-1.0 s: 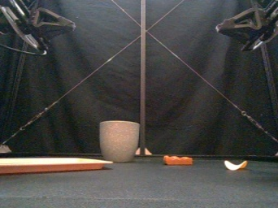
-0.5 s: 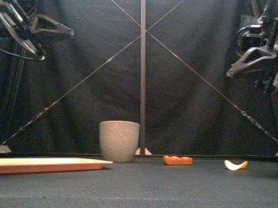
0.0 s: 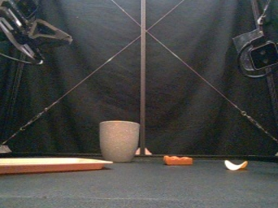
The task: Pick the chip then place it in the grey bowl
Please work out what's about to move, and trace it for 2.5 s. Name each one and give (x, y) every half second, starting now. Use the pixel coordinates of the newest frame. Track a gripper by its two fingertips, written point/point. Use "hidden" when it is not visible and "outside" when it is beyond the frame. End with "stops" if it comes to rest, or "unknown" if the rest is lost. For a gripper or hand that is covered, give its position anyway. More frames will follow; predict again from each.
left gripper: (71, 40)/(70, 42) (69, 49)/(68, 51) (69, 53)/(68, 55) (70, 55)/(68, 58) (70, 58)/(68, 60) (69, 60)/(67, 62)
right gripper: outside (225, 104)/(227, 106) (220, 101)/(222, 103) (213, 97)/(215, 99) (222, 109)/(218, 108) (256, 149)/(235, 136)

